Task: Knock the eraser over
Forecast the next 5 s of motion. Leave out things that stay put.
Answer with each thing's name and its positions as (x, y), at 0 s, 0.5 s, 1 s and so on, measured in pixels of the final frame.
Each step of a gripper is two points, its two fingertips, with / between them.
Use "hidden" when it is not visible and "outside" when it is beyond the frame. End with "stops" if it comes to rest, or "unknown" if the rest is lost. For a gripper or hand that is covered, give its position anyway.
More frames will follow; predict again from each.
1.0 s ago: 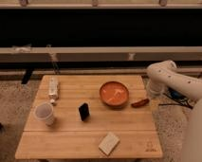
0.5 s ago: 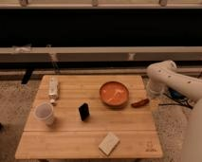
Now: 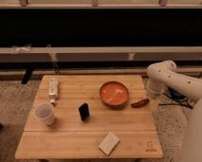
black eraser: (84, 112) (84, 112) (84, 112) (84, 112) (84, 112) (84, 112) (84, 112) (84, 112) (84, 112) (83, 111) (78, 109)
robot's right gripper: (151, 110)/(144, 94) (151, 110)/(144, 94) (151, 110)/(144, 94) (151, 110)/(144, 94) (151, 112)/(143, 95) (145, 126)/(132, 107) (127, 139)/(110, 121) (111, 140)/(94, 125) (103, 134)/(85, 121) (97, 129)/(80, 115) (89, 122)/(73, 110)

